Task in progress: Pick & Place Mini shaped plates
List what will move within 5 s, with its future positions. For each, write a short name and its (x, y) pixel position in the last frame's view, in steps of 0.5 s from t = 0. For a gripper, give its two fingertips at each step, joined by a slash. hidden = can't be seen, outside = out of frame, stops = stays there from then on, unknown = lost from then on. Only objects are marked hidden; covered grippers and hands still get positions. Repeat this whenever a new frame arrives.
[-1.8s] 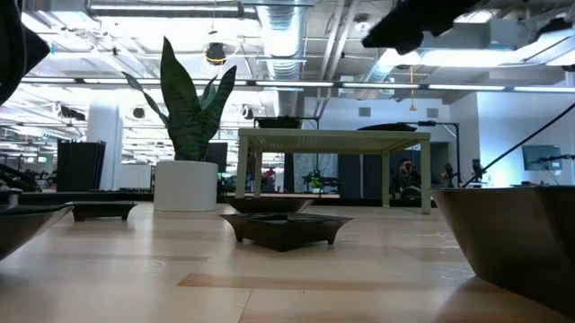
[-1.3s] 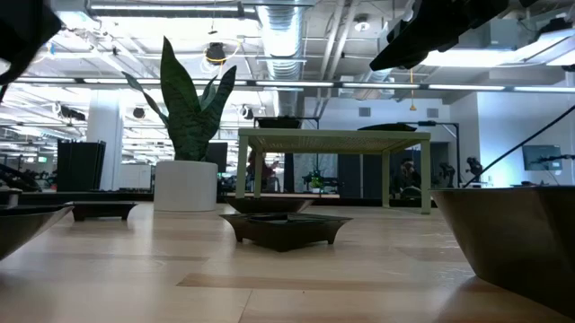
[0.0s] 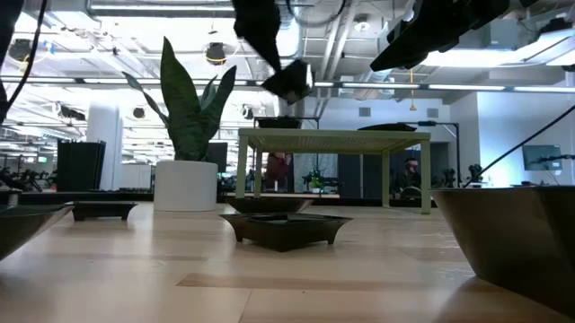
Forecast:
black square pot: (289, 82) (283, 95) (278, 108) (279, 125) stops
black square pot: (526, 242) (526, 242) (526, 242) (526, 242) (526, 242) (526, 242) (526, 242) (526, 242) (526, 242) (526, 242) (514, 238)
robot's left gripper: (278, 72)/(278, 72) (270, 98)/(270, 98) (272, 99)/(272, 99) (273, 98)/(274, 100) (299, 76)/(301, 77) (260, 65)/(262, 59) (213, 99)/(209, 87) (203, 132)/(199, 128) (217, 137)/(217, 134) (226, 135)/(227, 131) (230, 132)/(232, 128)
robot's right gripper: (378, 62)/(372, 68) (379, 65)/(374, 71) (383, 71)/(377, 77) (384, 73)/(378, 78) (384, 73)/(378, 78) (384, 73)/(378, 79) (390, 64)/(383, 73) (456, 109)/(438, 124) outside/(564, 119) (556, 199)/(513, 208) (530, 242)/(508, 244)

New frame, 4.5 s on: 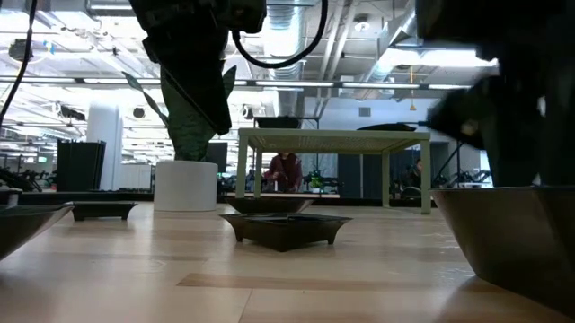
black square pot: (526, 242) (514, 238) (463, 208) (340, 128) (337, 132) (329, 127) (324, 125) (336, 113) (317, 99) (298, 85) (283, 86)
robot's left gripper: (226, 135)/(227, 131) (230, 132)/(232, 128) (247, 119)/(250, 108) (303, 64)/(299, 49) (316, 103)/(312, 99) (306, 128)/(301, 127) (308, 123)/(308, 123) (323, 103)/(323, 102) (322, 87)/(322, 87) (305, 28)/(305, 28) (276, 98)/(276, 98)
robot's right gripper: (556, 199)/(513, 208) (530, 242)/(508, 244) (427, 209)/(426, 209) (358, 152)/(358, 153) (357, 156)/(357, 157) (348, 149)/(348, 150) (339, 146)/(339, 146) (320, 107)/(321, 117) (383, 44)/(381, 47) (406, 48)/(404, 51) (394, 70)/(394, 72)

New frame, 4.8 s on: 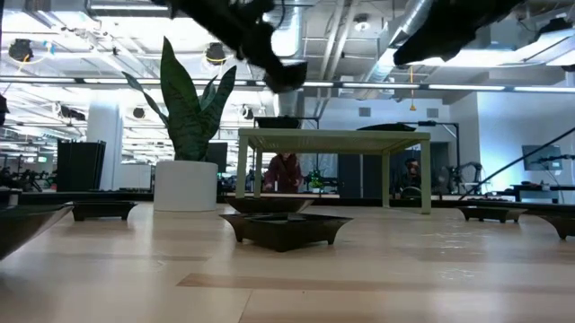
black square pot: (287, 77) (278, 100) (276, 107) (278, 118) (279, 124) stops
robot's left gripper: (288, 74)/(288, 74) (277, 100)/(277, 100) (277, 108)/(277, 108) (278, 110)/(278, 110) (277, 108)/(279, 110) (303, 14)/(305, 13) outside outside outside outside outside
robot's right gripper: (394, 58)/(394, 61) (393, 71)/(393, 73) (390, 67)/(390, 69) (391, 68)/(391, 69) (391, 68)/(391, 69) (388, 64)/(389, 68) (392, 66)/(391, 72) outside outside outside outside

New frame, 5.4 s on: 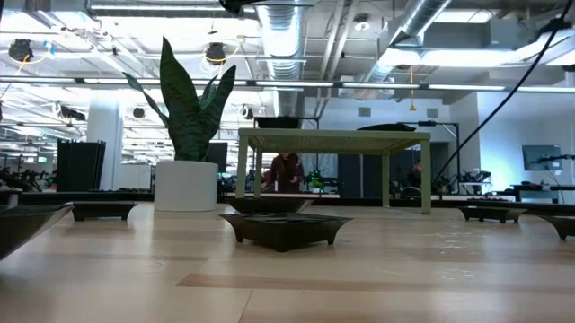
black square pot: hidden (526, 56) (440, 97) (415, 90) (393, 79) (382, 68) (363, 48) (312, 58) (284, 95) (279, 110) (276, 113)
robot's left gripper: outside outside (371, 48)/(361, 30) (373, 70)/(366, 57) (368, 58)/(365, 54) (366, 36)/(366, 35) (386, 10)/(386, 9) (300, 34)/(300, 34) (283, 97)/(283, 97) (275, 104)/(275, 104) (275, 108)/(275, 108)
robot's right gripper: outside outside (479, 67)/(478, 67) (453, 57)/(452, 57) (427, 54)/(424, 55) (415, 44)/(393, 52) outside/(468, 1) (448, 22)/(433, 27) (421, 41)/(411, 46) stops

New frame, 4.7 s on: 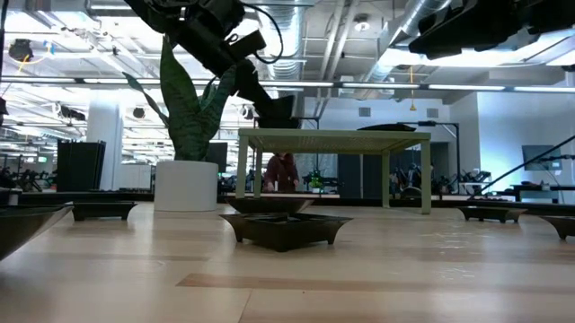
black square pot: (276, 109) (276, 115) (277, 118) (278, 122) stops
black oval dish: (270, 206) (270, 206) (270, 206) (270, 206) (270, 206) (270, 206) (270, 206) (285, 199) (317, 165) (343, 110) (365, 67)
robot's left gripper: (274, 106)/(274, 106) (276, 110)/(276, 110) (292, 85)/(293, 87) (314, 19)/(312, 13) outside (279, 129)/(278, 126) (280, 205)/(282, 211) (283, 208)/(283, 209) (342, 141)/(342, 141) (370, 58)/(370, 58) (368, 31)/(368, 31)
robot's right gripper: (420, 44)/(410, 48) (420, 43)/(410, 47) (419, 43)/(410, 48) (397, 47)/(387, 52) (408, 39)/(383, 57) (411, 14)/(381, 37) (416, 30)/(387, 51) (416, 32)/(387, 52) (412, 35)/(382, 53) (414, 31)/(383, 51) (387, 49)/(378, 56)

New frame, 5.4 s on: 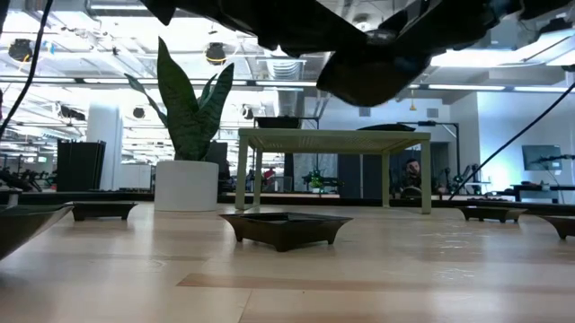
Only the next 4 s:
black oval dish: (372, 74) (391, 99) (396, 60) (392, 88) (389, 108) (388, 118) (389, 122) stops
robot's left gripper: (367, 42)/(367, 41) (351, 70)/(355, 69) stops
robot's right gripper: (385, 55)/(385, 55) (399, 84)/(399, 84) (398, 57)/(397, 57) (397, 91)/(397, 91) (399, 104)/(399, 104) (396, 116)/(395, 116) (400, 117)/(394, 114) (400, 113)/(393, 110) (403, 114)/(402, 114)

